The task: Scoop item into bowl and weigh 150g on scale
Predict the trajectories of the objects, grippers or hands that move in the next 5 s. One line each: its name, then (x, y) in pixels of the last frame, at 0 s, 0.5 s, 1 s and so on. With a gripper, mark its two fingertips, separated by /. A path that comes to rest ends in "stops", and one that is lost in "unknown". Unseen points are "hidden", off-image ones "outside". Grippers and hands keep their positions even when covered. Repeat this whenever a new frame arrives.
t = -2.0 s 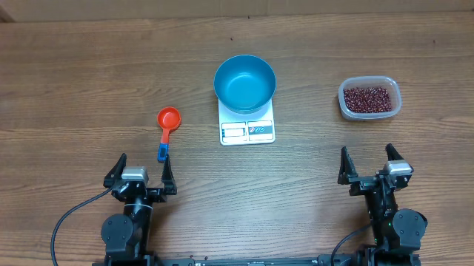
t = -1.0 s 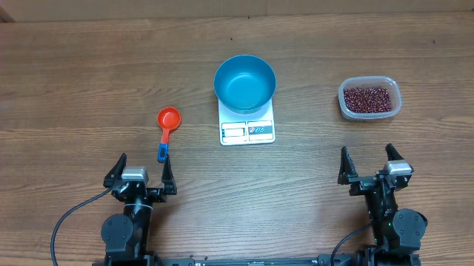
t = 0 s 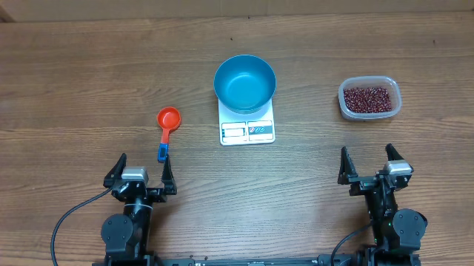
robot's left gripper: (127, 155)/(167, 156) (127, 155)/(167, 156) (127, 155)/(167, 156) (127, 155)/(167, 156) (127, 157)/(167, 158) (126, 164)/(166, 165) (121, 168)/(163, 168) (117, 156)/(160, 156) (114, 142)/(158, 142) (115, 132)/(159, 132) (116, 119)/(160, 121)

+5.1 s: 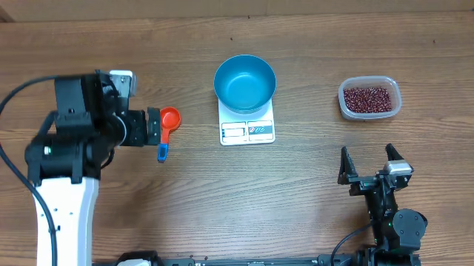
robot's left gripper: (116, 117)/(160, 118) (124, 109)/(164, 110) (133, 118)/(170, 117) (133, 117)/(170, 117) (133, 112)/(169, 112) (133, 113)/(169, 113) (134, 120)/(169, 120) (135, 120)/(169, 119) (135, 118)/(168, 118) (133, 113)/(166, 113) (133, 110)/(166, 110)

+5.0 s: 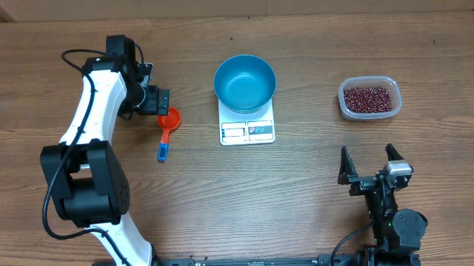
red scoop with blue handle tip: (167, 132) (167, 132) (167, 132) (163, 134) (160, 131) (156, 126) (153, 121) stops
robot's left gripper: (133, 110)/(166, 110) (139, 121)/(171, 121) (143, 124)/(168, 123) (155, 124)/(155, 124) (156, 129)/(156, 129) (149, 111)/(149, 111) (141, 110)/(141, 110) (141, 111)/(141, 111) (141, 112)/(141, 111) (141, 113)/(141, 113) (141, 115)/(141, 115)

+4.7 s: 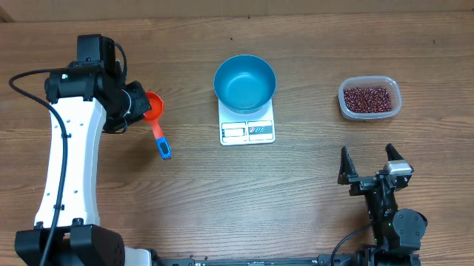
red scoop with blue handle tip: (155, 121) (156, 120) (179, 120) (202, 119) (222, 119) (229, 116) (236, 114) (243, 114) (253, 118) (265, 122) (275, 122)
robot's left gripper: (141, 114)/(141, 114) (142, 116)/(142, 116) (168, 116)/(169, 116) (190, 118)/(190, 118) (203, 119)/(203, 119) (207, 117)/(207, 117) (218, 115)/(218, 115) (225, 118)/(225, 118) (237, 123)/(237, 123) (249, 128)/(249, 128) (255, 123)/(255, 123)
robot's right gripper: (344, 144)/(384, 143) (344, 144)/(384, 143) (346, 143)/(387, 141) (324, 152)/(363, 137) (329, 151)/(363, 136) (336, 137)/(365, 127) (315, 113)/(333, 99) (315, 105)/(317, 108) (317, 101)/(315, 111) (316, 101)/(312, 114) (307, 102)/(304, 114)

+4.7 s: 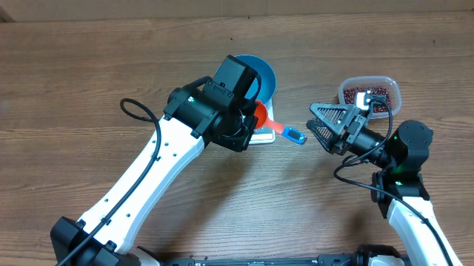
red scoop with blue handle tip: (270, 123) (278, 121) (285, 120) (289, 117) (292, 115) stops
robot's left gripper: (251, 129)/(252, 128) (258, 125)/(258, 125) (269, 129)/(269, 129) (273, 125)/(273, 125) (275, 124)/(275, 123) stops
robot's right gripper: (311, 102)/(308, 115) (304, 102)/(302, 113) (303, 103)/(301, 112) (303, 103)/(302, 110) (303, 104)/(302, 110) (303, 104)/(302, 110) (303, 104)/(302, 110) (303, 104)/(302, 110) (303, 104)/(302, 109) (299, 105)/(299, 108) (299, 105)/(299, 106)

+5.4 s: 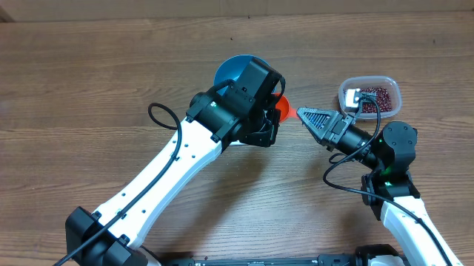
red scoop with blue handle tip: (295, 113) (295, 117) (310, 118) (317, 121) (324, 126) (353, 137) (358, 139) stops
robot's left gripper: (276, 124)/(277, 121) (272, 143)/(280, 102) (248, 135)/(265, 97) (236, 121)/(263, 110) (232, 117)/(248, 114) (240, 116)/(240, 116) (250, 122)/(250, 122) (246, 116)/(246, 116) (248, 124)/(248, 125) (253, 129)/(253, 129) (252, 132)/(253, 132)
robot's right gripper: (299, 105)/(299, 105) (299, 109)/(299, 109) (316, 112)/(316, 112) (322, 115)/(322, 116) (327, 123)/(327, 123) (359, 135)/(359, 135) stops

